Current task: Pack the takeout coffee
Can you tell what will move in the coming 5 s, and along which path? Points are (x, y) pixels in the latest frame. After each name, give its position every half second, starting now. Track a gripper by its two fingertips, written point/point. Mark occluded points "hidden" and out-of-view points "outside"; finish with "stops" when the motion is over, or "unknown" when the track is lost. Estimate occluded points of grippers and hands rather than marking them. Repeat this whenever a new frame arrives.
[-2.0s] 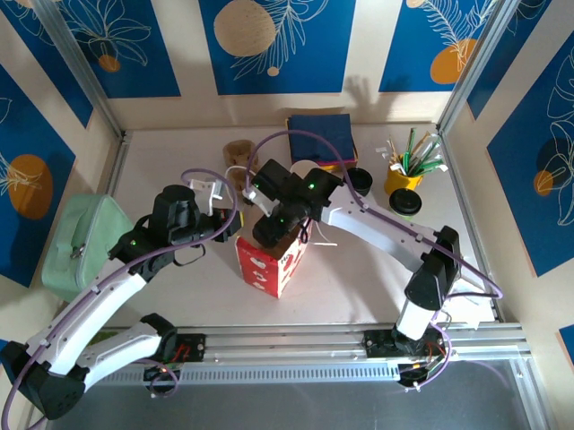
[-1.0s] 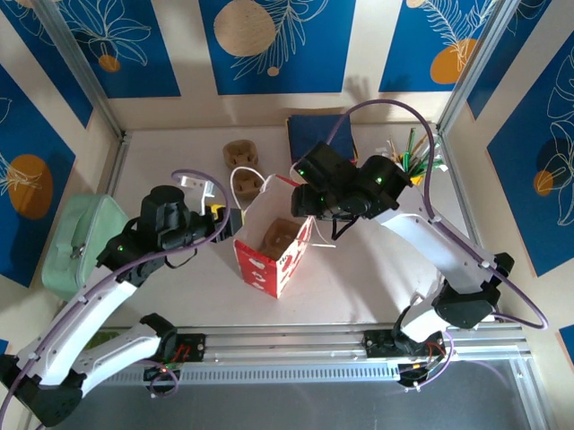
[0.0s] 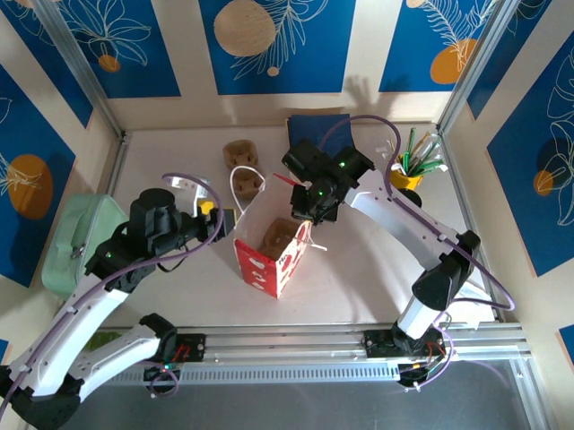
red paper gift bag: (273, 236) (272, 242) (280, 258) (280, 259) (284, 247) (289, 239) (291, 235) (292, 227) (293, 222) stops
brown pulp cup carrier: (277, 245) (278, 248) (283, 251) (280, 250) (283, 247) (285, 247) (286, 246) (289, 241) stops
robot's left gripper: (213, 204)/(234, 210) (170, 195)/(197, 197) (148, 195)/(177, 193) (151, 195)/(180, 192) (152, 196)/(181, 193) (155, 197)/(183, 194) stops
robot's right gripper: (303, 216)/(308, 218) (297, 217)/(299, 217) (305, 226)/(305, 226) (303, 227)/(303, 227) (304, 222)/(304, 222) (312, 212)/(312, 213) (314, 209)/(314, 209) (317, 200)/(317, 200) (316, 193)/(317, 194) (312, 189)/(317, 190) (316, 179)/(333, 183)

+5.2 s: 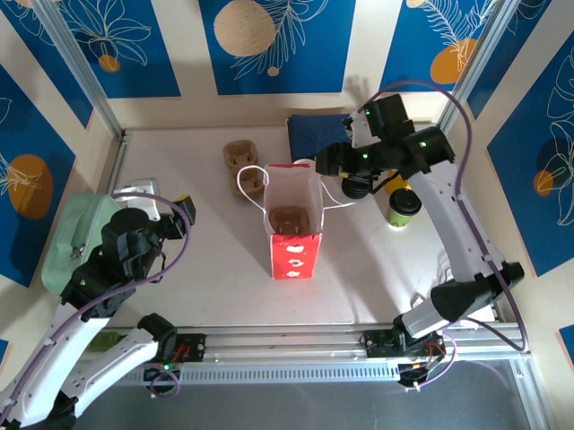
robot's left gripper: (157, 199)/(187, 196) (162, 195)/(194, 194) (169, 196)/(200, 196) (178, 209)/(208, 209) (185, 207)/(215, 208) (188, 207)/(217, 209) stops
robot's right gripper: (320, 168)/(342, 172) (356, 163)/(390, 173) (384, 187)/(414, 205) (388, 202)/(422, 215) (392, 200)/(426, 210) (395, 196)/(425, 204) stops

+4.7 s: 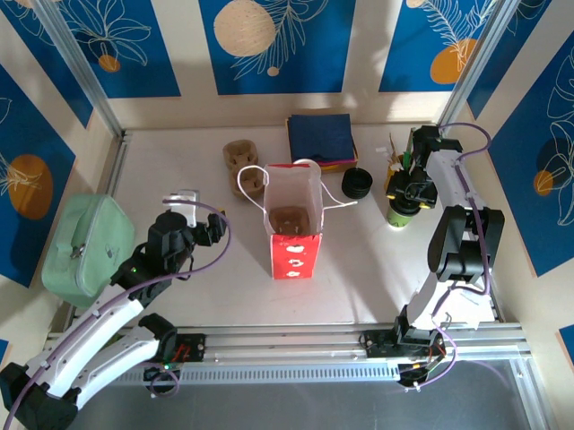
green coffee cup with black lid: (403, 208) (403, 208) (403, 208) (389, 216) (377, 215) (367, 198) (355, 187) (332, 194) (309, 202) (296, 208) (298, 214)
robot's left gripper: (190, 208)/(219, 210) (190, 208)/(219, 210) (190, 208)/(219, 210) (190, 208)/(219, 210) (190, 208)/(218, 210) (206, 208)/(231, 213) (230, 212)/(251, 221) (245, 221)/(265, 233) (252, 221)/(271, 235) (256, 229)/(275, 243) (265, 230)/(282, 247)
robot's right gripper: (396, 198)/(421, 205) (395, 199)/(421, 205) (395, 199)/(418, 205) (384, 206)/(407, 212) (368, 207)/(393, 210) (357, 193)/(384, 193) (359, 166)/(387, 167) (333, 159)/(359, 159) (299, 186)/(324, 183) (289, 204)/(314, 199) (291, 209)/(315, 204)

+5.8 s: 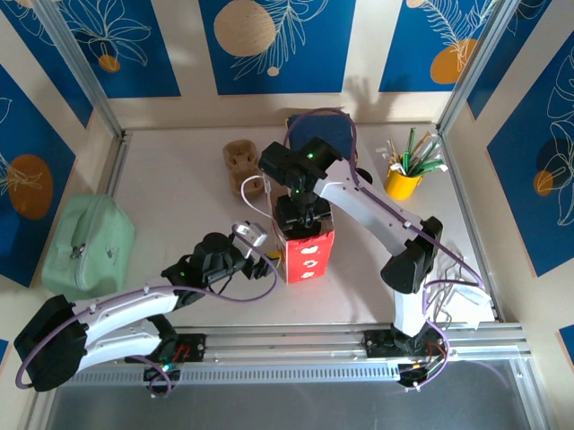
robot's left gripper: (261, 234)/(279, 252) (258, 233)/(276, 251) (258, 234)/(276, 253) (258, 234)/(276, 253) (257, 234)/(276, 253) (257, 234)/(276, 253) (257, 234)/(276, 253) (255, 233)/(274, 253) (246, 230)/(267, 250) stops
robot's right gripper: (293, 225)/(316, 219) (295, 230)/(318, 223) (295, 233)/(318, 227) (293, 234)/(316, 228) (294, 236)/(316, 231) (294, 236)/(316, 231) (294, 236)/(316, 231) (294, 236)/(316, 231) (294, 236)/(316, 232) (295, 238)/(317, 234) (295, 241)/(317, 236)

